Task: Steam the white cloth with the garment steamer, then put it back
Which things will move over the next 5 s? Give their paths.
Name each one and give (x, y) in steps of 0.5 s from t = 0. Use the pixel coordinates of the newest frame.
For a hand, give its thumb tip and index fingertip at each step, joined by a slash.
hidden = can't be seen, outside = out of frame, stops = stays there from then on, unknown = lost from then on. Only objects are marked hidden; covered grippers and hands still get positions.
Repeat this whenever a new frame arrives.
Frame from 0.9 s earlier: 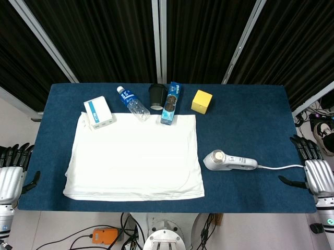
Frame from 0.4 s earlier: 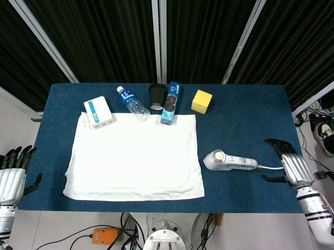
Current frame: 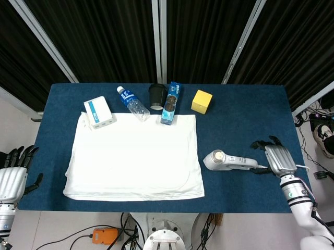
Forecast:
white handheld garment steamer: (229, 161) (229, 161) (229, 161) (229, 161) (229, 163) (226, 164) (222, 155) (205, 143) (194, 147) (182, 154) (174, 172)
left robot hand: (42, 173)/(39, 147) (44, 173)/(41, 147) (44, 174)/(41, 148) (44, 175)/(42, 149) (46, 175)/(44, 149) (49, 174)/(47, 149) (68, 169)/(74, 147) (108, 167)/(114, 149) (113, 165)/(120, 151) (116, 165)/(123, 152) (116, 165)/(123, 152)
right robot hand: (250, 169)/(250, 147) (237, 171)/(238, 152) (234, 171)/(235, 154) (233, 174)/(235, 156) (233, 179)/(235, 159) (228, 178)/(232, 161) (225, 164)/(229, 152) (211, 152)/(213, 139) (198, 155)/(199, 142) (187, 161)/(185, 149) (181, 177)/(177, 165)

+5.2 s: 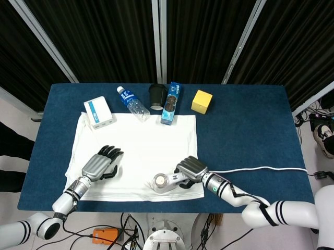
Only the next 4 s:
white handheld garment steamer: (173, 181) (173, 177) (178, 162) (185, 148) (180, 158) (194, 141) (212, 139) (229, 156) (229, 156)
left robot hand: (116, 166)/(123, 153) (117, 166)/(124, 153) (117, 166)/(123, 152) (116, 165)/(123, 152) (116, 166)/(123, 153) (116, 165)/(123, 151) (107, 161)/(113, 146) (89, 155)/(94, 137) (68, 152)/(70, 134)
right robot hand: (180, 185)/(175, 173) (180, 181)/(176, 169) (183, 167)/(180, 155) (188, 154)/(188, 142) (184, 164)/(183, 152) (198, 148)/(199, 135) (216, 148)/(218, 134) (234, 168)/(233, 150) (242, 164)/(240, 134)

